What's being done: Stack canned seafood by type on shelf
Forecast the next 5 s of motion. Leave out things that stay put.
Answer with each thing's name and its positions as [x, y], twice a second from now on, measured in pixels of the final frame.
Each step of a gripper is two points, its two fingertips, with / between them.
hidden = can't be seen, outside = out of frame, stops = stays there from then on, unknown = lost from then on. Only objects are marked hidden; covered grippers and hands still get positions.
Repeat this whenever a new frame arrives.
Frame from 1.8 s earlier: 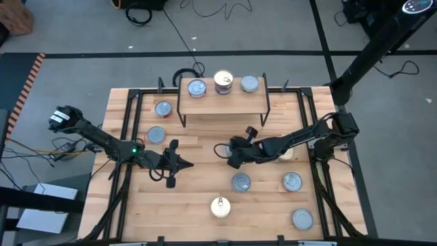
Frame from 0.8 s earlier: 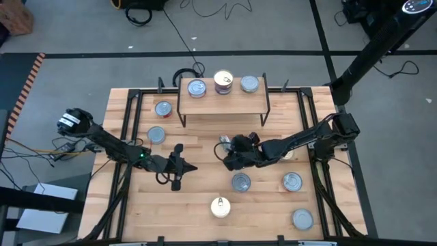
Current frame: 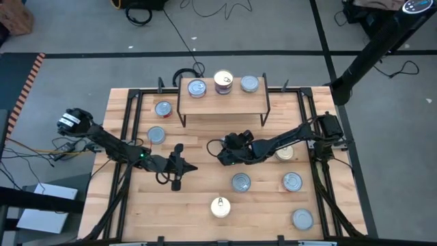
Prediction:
silver can with pale label: [229, 142] hidden hidden [244, 139] [246, 110] [259, 86] [250, 83] stops
robot's right gripper: [222, 145]/[231, 138] [228, 148]/[235, 141] [231, 153]/[235, 145] [231, 154]/[234, 148] [247, 113]/[249, 107] [263, 90]/[264, 85] [252, 87]/[252, 81] [253, 85]/[254, 79] [251, 88]/[251, 79] stops

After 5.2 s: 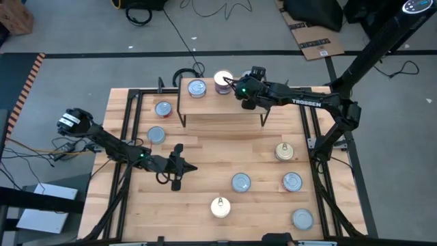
silver can with pink label: [240, 182] [240, 182] [240, 182] [240, 182] [240, 182] [240, 182] [240, 182] [235, 180] [230, 179] [226, 177] [225, 177]
robot's left gripper: [197, 169]/[197, 169] [197, 169]/[197, 169] [197, 169]/[197, 169] [198, 169]/[198, 169] [198, 167]/[198, 167] [198, 167]/[198, 167] [199, 166]/[199, 167] [202, 169]/[202, 169] [208, 175]/[207, 175] [215, 187]/[215, 187] [218, 181]/[217, 184]
robot's right gripper: [247, 87]/[250, 77] [247, 90]/[251, 80] [245, 90]/[249, 81] [239, 86]/[244, 76] [241, 109]/[242, 106] [245, 172]/[245, 172] [254, 187]/[254, 187] [244, 181]/[244, 181] [236, 174]/[236, 173] [247, 174]/[247, 174] [251, 177]/[251, 176]

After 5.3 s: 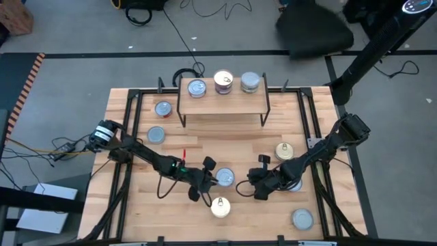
robot's left gripper: [218, 180]/[217, 183] [218, 180]/[217, 182] [218, 179]/[216, 182] [218, 179]/[217, 182] [218, 178]/[218, 178] [218, 180]/[218, 180] [216, 180]/[216, 180] [217, 176]/[215, 180] [215, 176]/[215, 176] [218, 182]/[218, 182] [221, 175]/[221, 175]
robot's right gripper: [251, 177]/[251, 176] [250, 177]/[250, 177] [240, 184]/[240, 184] [240, 184]/[240, 184] [240, 184]/[240, 184] [240, 184]/[240, 184] stops

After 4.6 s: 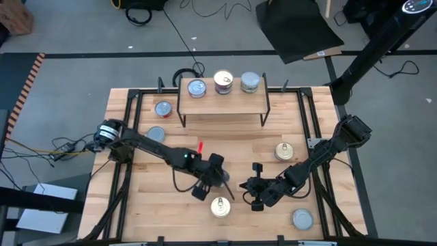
robot's left gripper: [219, 181]/[219, 181] [223, 175]/[223, 175] [224, 175]/[224, 175] [225, 170]/[225, 170] [221, 165]/[221, 165] [209, 171]/[209, 171] [201, 170]/[201, 171] stops
robot's right gripper: [240, 186]/[240, 186] [240, 188]/[240, 188] [240, 189]/[240, 189] [240, 190]/[240, 190] [238, 192]/[238, 191] [231, 185]/[232, 178] [226, 184]/[227, 173] [226, 187]/[227, 175] [225, 189]/[229, 178] [227, 184]/[231, 173] [226, 179]/[226, 172]

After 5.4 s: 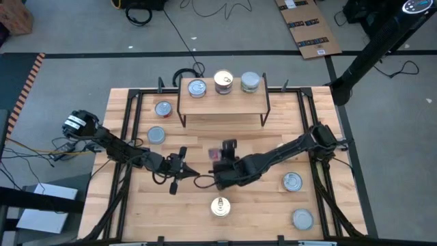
silver can with pink label: [217, 154] [200, 107] [193, 109] [192, 109] [192, 109] [192, 109] [192, 108] [193, 105] stops
robot's left gripper: [200, 175]/[200, 175] [199, 175]/[199, 175] [199, 175]/[199, 175] [200, 158]/[200, 158] [194, 136]/[196, 140] [187, 118]/[191, 126] [188, 114]/[190, 122] [189, 112]/[191, 120] [192, 117]/[193, 120] [203, 127]/[203, 127] [195, 111]/[195, 111]
robot's right gripper: [221, 157]/[221, 151] [205, 113]/[204, 108] [201, 97]/[200, 95] [207, 109]/[207, 109] [227, 131]/[227, 131] [229, 141]/[229, 141] stops

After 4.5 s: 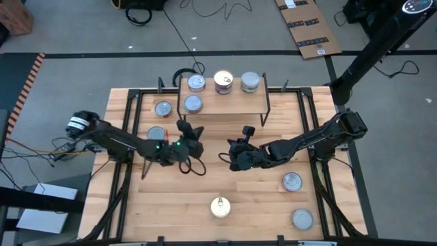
robot's left gripper: [203, 127]/[203, 127] [195, 111]/[195, 111] [194, 113]/[194, 114] [191, 105]/[191, 105] [194, 108]/[194, 108] [194, 110]/[194, 110] [194, 112]/[194, 112] [190, 108]/[190, 108] [185, 106]/[185, 106] [187, 111]/[187, 111] [187, 112]/[187, 112]
robot's right gripper: [228, 141]/[228, 141] [228, 143]/[228, 142] [214, 146]/[215, 142] [207, 129]/[209, 123] [207, 124]/[207, 116] [198, 119]/[198, 110] [195, 117]/[195, 112] [194, 113]/[194, 113] [196, 116]/[196, 114] [195, 128]/[195, 126] [197, 127]/[196, 121]

